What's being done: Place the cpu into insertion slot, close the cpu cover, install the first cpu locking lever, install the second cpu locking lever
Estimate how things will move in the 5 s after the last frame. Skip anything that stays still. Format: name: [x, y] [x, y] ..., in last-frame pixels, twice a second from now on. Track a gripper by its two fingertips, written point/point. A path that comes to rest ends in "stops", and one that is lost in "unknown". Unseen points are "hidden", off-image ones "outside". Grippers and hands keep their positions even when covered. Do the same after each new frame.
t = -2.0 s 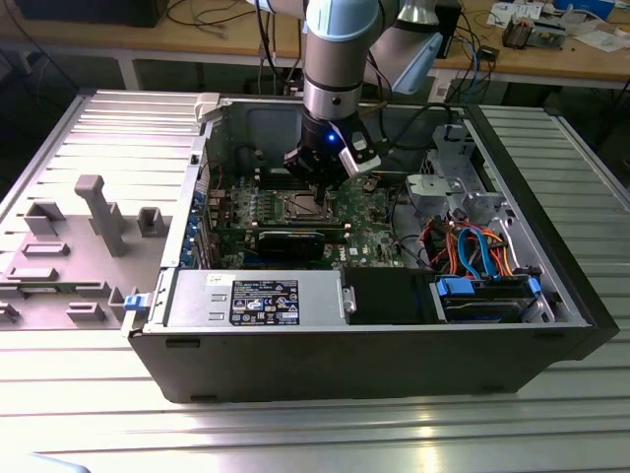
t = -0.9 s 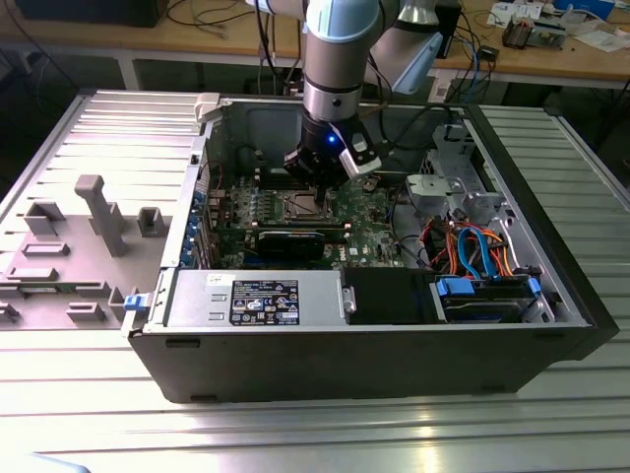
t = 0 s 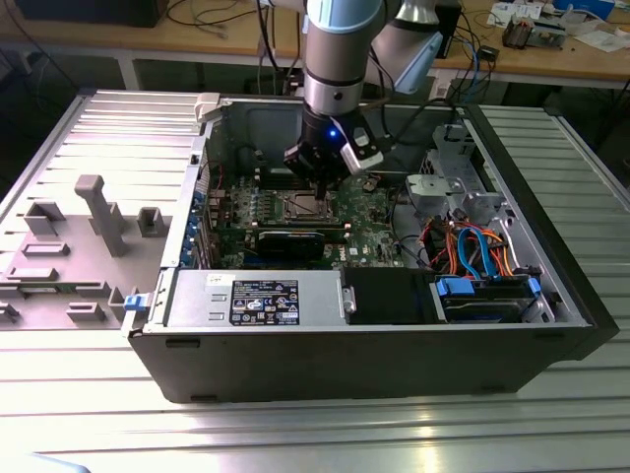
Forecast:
gripper: [320, 196]/[319, 196] [320, 191]/[320, 191] [321, 191]/[320, 191] [321, 194]/[320, 194] [321, 195]/[321, 195] [321, 196]/[321, 196] [321, 196]/[321, 196] [321, 196]/[321, 196] [321, 202]/[321, 202] [312, 204]/[312, 204] [312, 209]/[311, 209]

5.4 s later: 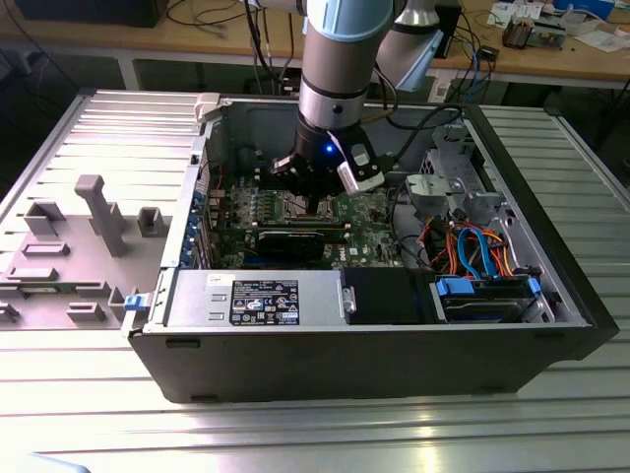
gripper: [312, 209]/[311, 209] [311, 209]/[311, 209] [307, 210]/[307, 210] [305, 213]/[304, 213] [302, 215]/[302, 215] [298, 215]/[297, 215] stops

